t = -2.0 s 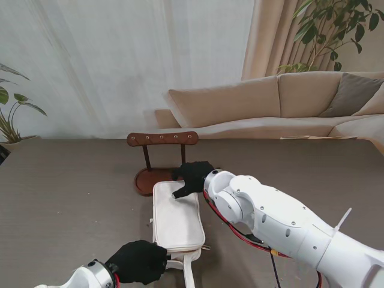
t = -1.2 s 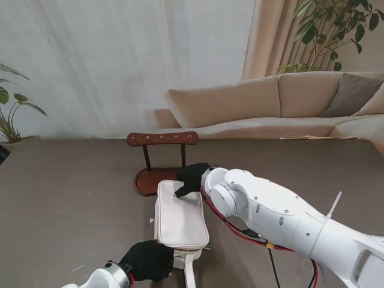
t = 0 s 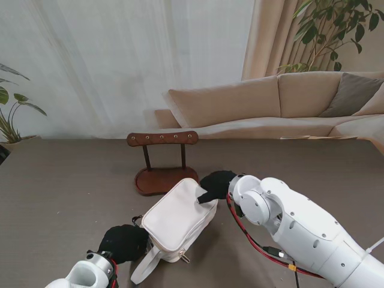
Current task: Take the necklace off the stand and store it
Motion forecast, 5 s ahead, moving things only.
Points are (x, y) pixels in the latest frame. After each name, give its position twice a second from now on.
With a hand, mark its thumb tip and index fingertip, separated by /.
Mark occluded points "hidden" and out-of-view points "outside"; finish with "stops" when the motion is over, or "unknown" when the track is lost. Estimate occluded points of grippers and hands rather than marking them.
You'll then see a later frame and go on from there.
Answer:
left hand: (145, 247)/(146, 236) (140, 233)/(142, 223) (136, 228)/(138, 218) (131, 222)/(135, 213) (127, 220)/(130, 212) (123, 221)/(125, 212) (119, 224)/(121, 216) (118, 230)/(122, 221) (119, 235)/(124, 226) (128, 239)/(134, 229) (138, 244)/(144, 232)
right hand: (198, 201)/(200, 184) (199, 206)/(199, 189) (190, 210)/(187, 191) (181, 214)/(176, 192) (179, 221)/(167, 197) (180, 231)/(159, 205) (182, 225)/(159, 204) (182, 221)/(160, 202) (182, 221)/(162, 201) stops

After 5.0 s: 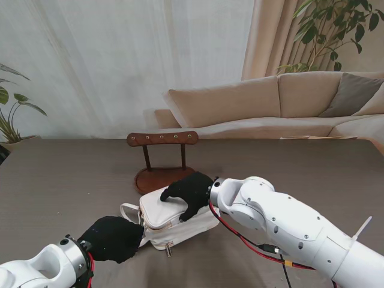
left hand: (137, 244)/(143, 232) (154, 249)/(160, 234) (160, 256)/(165, 238) (161, 263)/(165, 244) (157, 267)/(161, 248) (151, 272)/(152, 248) (153, 263)/(149, 248) (147, 250)/(147, 237) (146, 246)/(149, 222) (149, 244)/(152, 207) (154, 235)/(152, 200)

